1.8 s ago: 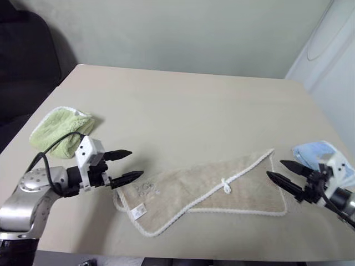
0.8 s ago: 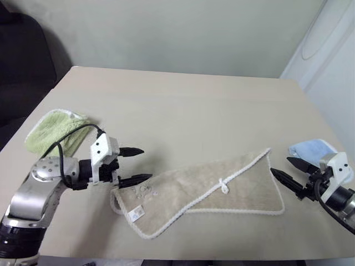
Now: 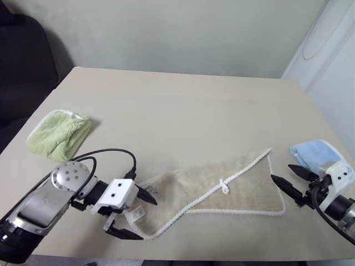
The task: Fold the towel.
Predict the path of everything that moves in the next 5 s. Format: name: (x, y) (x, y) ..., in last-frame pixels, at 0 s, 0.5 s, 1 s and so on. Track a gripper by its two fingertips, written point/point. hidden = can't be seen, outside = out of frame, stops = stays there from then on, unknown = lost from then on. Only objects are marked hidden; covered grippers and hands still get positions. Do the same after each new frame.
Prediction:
beige towel with white trim: (201, 193) (201, 193) (201, 193) (202, 190) (203, 189) (202, 189) (201, 186) (206, 143) (207, 133) (200, 163) (196, 162)
left gripper: (157, 205)/(144, 239) (158, 222)/(140, 256) (158, 222)/(151, 234) (155, 198)/(154, 205) (154, 179)/(155, 183) (153, 169)/(154, 172) (153, 155)/(155, 158) (149, 104)/(151, 107) (134, 105)/(135, 108) (122, 147)/(124, 150) (121, 145)/(123, 147)
right gripper: (288, 165)/(271, 175) (288, 167)/(270, 177) (290, 166)/(272, 176) (287, 151)/(267, 164) (278, 145)/(265, 159) (268, 145)/(264, 156) (264, 145)/(265, 152) (283, 114)/(283, 117) (293, 129)/(291, 133) (285, 174)/(284, 179) (282, 160)/(279, 164)

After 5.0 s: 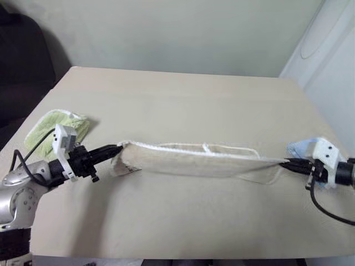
beige towel with white trim: (196, 162) (195, 160) (195, 160) (194, 160) (193, 160) (193, 160) (191, 160) (191, 160) (210, 162) (213, 163) (199, 164)
left gripper: (121, 145)/(123, 147) (127, 145)/(129, 146) (131, 147)/(136, 152) (117, 144)/(128, 152) (103, 141)/(119, 152) (123, 146)/(135, 160) (131, 148)/(142, 163) (134, 149)/(146, 164) (143, 153)/(155, 169) (152, 156)/(163, 173) (158, 157)/(169, 173)
right gripper: (282, 160)/(279, 164) (268, 148)/(265, 151) (266, 146)/(261, 154) (278, 150)/(268, 155) (290, 155)/(276, 156) (260, 168)/(261, 172) (249, 161)/(253, 175) (253, 162)/(256, 173) (277, 162)/(280, 168) (264, 162)/(265, 166) (220, 164)/(218, 166)

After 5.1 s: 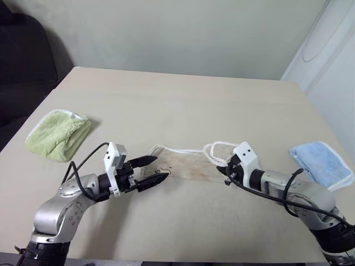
beige towel with white trim: (197, 164) (197, 164) (197, 163) (197, 163) (197, 163) (197, 163) (202, 161) (213, 156) (231, 159) (233, 161) (232, 162)
left gripper: (158, 157)/(169, 173) (158, 158)/(169, 173) (156, 150)/(168, 161) (142, 164)/(153, 167) (152, 180)/(154, 179) (154, 157)/(148, 171) (156, 148)/(153, 157) (175, 131)/(174, 135) (249, 154)/(247, 156) (253, 165)/(255, 169) (231, 140)/(245, 147)
right gripper: (219, 165)/(216, 167) (231, 158)/(221, 167) (223, 157)/(219, 160) (218, 152)/(217, 154) (216, 131)/(214, 132) (216, 129)/(215, 131) (224, 123)/(223, 124) (235, 115)/(234, 117) (260, 109)/(258, 111) (274, 118)/(272, 120) (262, 131)/(260, 133)

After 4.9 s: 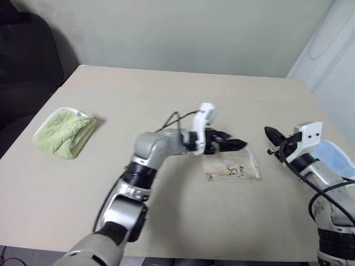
beige towel with white trim: (232, 162) (232, 162) (232, 162) (232, 162) (232, 162) (243, 152) (262, 135) (301, 132) (329, 150) (329, 157) (329, 157)
left gripper: (231, 136)/(247, 144) (229, 156)/(233, 159) (221, 160)/(221, 162) (203, 153)/(203, 155) (185, 146)/(184, 148) (184, 144)/(183, 147) (187, 145)/(186, 147) (191, 144)/(190, 146) stops
right gripper: (266, 126)/(264, 128) (244, 152)/(242, 154) (236, 162)/(235, 165) (239, 161)/(241, 166) (242, 161)/(246, 167) (252, 150)/(256, 156) (274, 133)/(277, 139) (317, 133)/(319, 138) (342, 155)/(345, 167) outside outside

